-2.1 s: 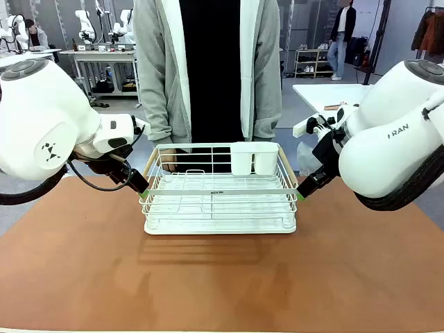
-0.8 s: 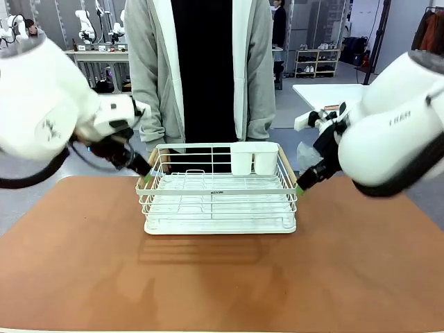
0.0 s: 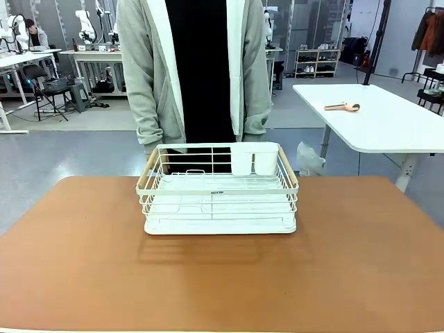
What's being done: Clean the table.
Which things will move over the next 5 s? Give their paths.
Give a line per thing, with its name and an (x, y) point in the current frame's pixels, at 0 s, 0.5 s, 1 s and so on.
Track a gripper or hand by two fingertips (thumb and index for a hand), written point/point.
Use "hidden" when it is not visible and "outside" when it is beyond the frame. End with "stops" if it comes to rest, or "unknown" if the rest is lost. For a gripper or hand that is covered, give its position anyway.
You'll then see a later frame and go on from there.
lint roller with pink handle: (344, 106) (344, 106) (344, 106) (344, 106) (328, 96) (275, 95) (279, 102) (334, 121) (349, 138) (350, 135) (348, 133)
hand on the left: (166, 166)/(164, 173) (183, 169)/(179, 175) (207, 171)/(203, 178) (262, 148)/(257, 155) (283, 120)/(281, 129) (270, 91)/(274, 102) (222, 118)/(225, 126) (187, 153)/(183, 160) (178, 161)/(175, 168) (178, 166)/(175, 173) (177, 167)/(174, 174)
hand on the right: (246, 158)/(250, 165) (256, 143)/(260, 150) (285, 121)/(289, 128) (331, 105)/(337, 106) (326, 94)/(321, 101) (279, 92)/(273, 100) (280, 99)/(275, 109) (333, 116)/(327, 127) (350, 130)/(341, 142) (351, 126)/(342, 139) (349, 123)/(340, 136)
robot's right gripper: outside outside outside outside outside outside outside outside outside outside (413, 158)/(409, 115)

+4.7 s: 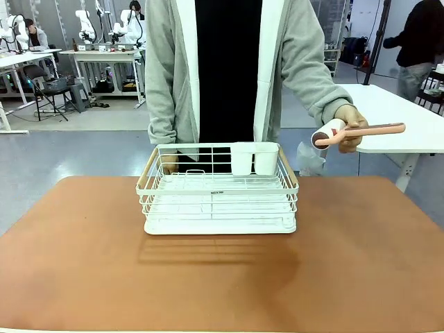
white wire dish rack: (218, 189) (218, 189) (218, 189) (218, 189) (218, 189) (218, 189) (218, 189) (218, 189) (218, 189) (218, 176) (218, 154)
hand on the left: (177, 167)/(173, 174) (177, 168)/(174, 175) (178, 168)/(174, 175) (178, 168)/(175, 175) (178, 168)/(175, 175) (177, 168)/(173, 174) (173, 168)/(170, 174) (165, 166)/(163, 176) (157, 164)/(156, 177) (153, 149)/(158, 164) (157, 127)/(163, 144)
hand on the right: (352, 124)/(342, 137) (348, 122)/(338, 135) (346, 121)/(336, 135) (347, 121)/(336, 134) (349, 120)/(338, 134) (347, 129)/(335, 143) (326, 152)/(320, 164) (310, 157)/(308, 171) (294, 163)/(296, 178) (288, 152)/(285, 167) (288, 135)/(282, 151)
robot's right gripper: outside (395, 148)/(390, 105) (376, 144)/(370, 103) (368, 139)/(363, 112) (364, 132)/(362, 122) stops

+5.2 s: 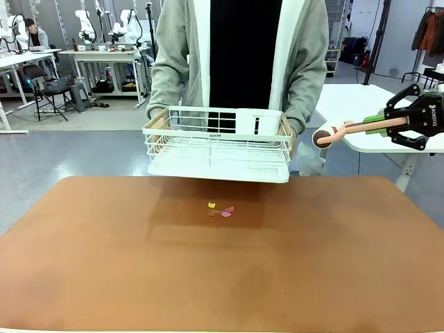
white wire dish rack: (218, 144) (205, 132) (203, 126) (208, 124) (214, 125) (218, 126) (220, 127) (218, 127) (216, 127) stops
lint roller with pink handle: (352, 131) (352, 131) (355, 137) (329, 146) (308, 157) (303, 167) (296, 177) (288, 185) (280, 193) (270, 198) (258, 200)
hand on the left: (161, 119)/(164, 137) (153, 113)/(156, 129) (155, 109)/(159, 125) (161, 107)/(164, 124) (166, 108)/(169, 124) (170, 108)/(173, 124) (171, 108)/(174, 124) (170, 109)/(173, 125) (168, 109)/(172, 125) stops
hand on the right: (288, 130)/(283, 146) (262, 119)/(256, 133) (257, 113)/(253, 129) (261, 111)/(257, 127) (267, 112)/(262, 127) (271, 113)/(265, 127) (272, 113)/(266, 127) (270, 112)/(264, 126) (267, 112)/(262, 126) stops
robot's right gripper: (366, 130)/(365, 122) (366, 130)/(365, 122) (367, 132)/(364, 124) (348, 133)/(342, 127) (311, 161)/(306, 157) (311, 163)/(306, 158) (309, 166)/(305, 162) (296, 183)/(293, 178) (293, 187)/(289, 182) (282, 193)/(279, 188) (275, 196)/(272, 191)

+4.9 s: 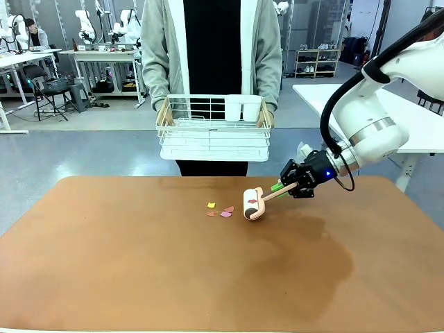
white wire dish rack: (214, 128) (215, 127) (216, 127) (218, 127) (219, 127) (220, 128) (222, 128) (223, 128) (227, 128) (229, 129) (221, 144)
lint roller with pink handle: (264, 200) (237, 200) (208, 199) (175, 197) (156, 191) (202, 174) (268, 165) (357, 182) (365, 188) (368, 190) (368, 190)
pink paper scrap: (226, 214) (218, 207) (199, 201) (163, 199) (142, 195) (185, 179) (250, 174) (343, 198) (353, 203) (357, 205) (357, 205)
red paper scrap: (230, 209) (219, 203) (198, 199) (163, 197) (142, 193) (185, 177) (250, 172) (342, 196) (351, 200) (354, 202) (354, 202)
hand on the left: (166, 110)/(170, 126) (167, 110)/(171, 126) (168, 109)/(172, 125) (170, 109)/(174, 125) (171, 108)/(176, 124) (172, 108)/(177, 124) (173, 108)/(178, 124) (174, 109)/(178, 125) (177, 109)/(180, 125) (178, 110)/(180, 126) (164, 121)/(166, 137)
hand on the right: (265, 112)/(259, 127) (265, 112)/(260, 127) (267, 112)/(261, 127) (270, 112)/(264, 127) (272, 112)/(265, 128) (273, 113)/(267, 128) (274, 113)/(268, 128) (275, 113)/(269, 128) (280, 114)/(273, 128) (282, 116)/(275, 129) (281, 125)/(277, 140)
robot's right gripper: (276, 196)/(273, 191) (261, 195)/(258, 191) (217, 195)/(214, 191) (180, 196)/(176, 191) (169, 188)/(164, 183) (200, 158)/(196, 152) (283, 153)/(277, 148) (368, 168)/(360, 166) (381, 175)/(372, 173) stops

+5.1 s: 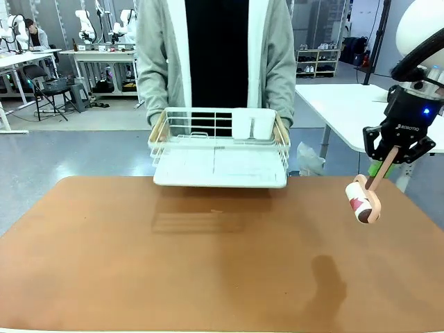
white wire dish rack: (219, 147) (221, 184) (222, 190) stops
lint roller with pink handle: (368, 190) (368, 190) (368, 190) (368, 190) (368, 189) (368, 175) (359, 187) (350, 196) (351, 199) (352, 204) (352, 209)
yellow paper scrap: hidden hidden hidden hidden hidden (377, 178) (367, 194) (357, 202) (359, 205) stops
orange paper scrap: hidden hidden hidden hidden hidden (366, 185) (350, 193) (341, 200) (343, 204) stops
hand on the left: (160, 124)/(163, 140) (148, 159)/(151, 175) (155, 158)/(151, 171) (163, 158)/(160, 166) (172, 162)/(169, 169) (151, 157)/(148, 166) (162, 155)/(158, 163) (180, 157)/(176, 164) (180, 157)/(177, 164) (177, 158)/(174, 165) (174, 159)/(170, 166)
hand on the right: (281, 128)/(277, 142) (290, 159)/(289, 174) (288, 159)/(291, 172) (270, 155)/(273, 164) (255, 154)/(258, 163) (237, 153)/(239, 161) (241, 153)/(243, 161) (259, 153)/(262, 161) (259, 153)/(262, 161) (257, 153)/(259, 161) (254, 153)/(257, 161)
robot's right gripper: (382, 176)/(373, 174) (382, 175)/(373, 174) (382, 175)/(373, 174) (382, 175)/(373, 174) (382, 176)/(373, 174) (384, 162)/(376, 158) (371, 180)/(368, 174) (360, 191)/(359, 185) (364, 199)/(360, 182) (368, 201)/(362, 179) (375, 201)/(364, 174)

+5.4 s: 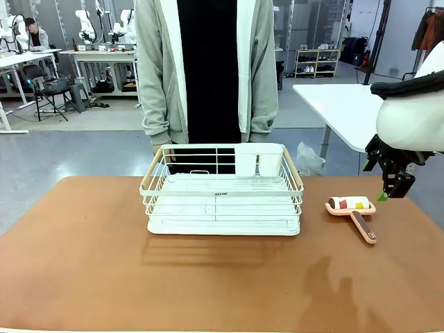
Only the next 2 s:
hand on the left: (171, 160)/(168, 167) (169, 159)/(165, 167) (167, 159)/(163, 166) (162, 159)/(159, 166) (157, 159)/(154, 166)
hand on the right: (253, 153)/(255, 161) (251, 153)/(254, 161) (249, 153)/(252, 161) (244, 153)/(247, 161) (239, 153)/(241, 161)

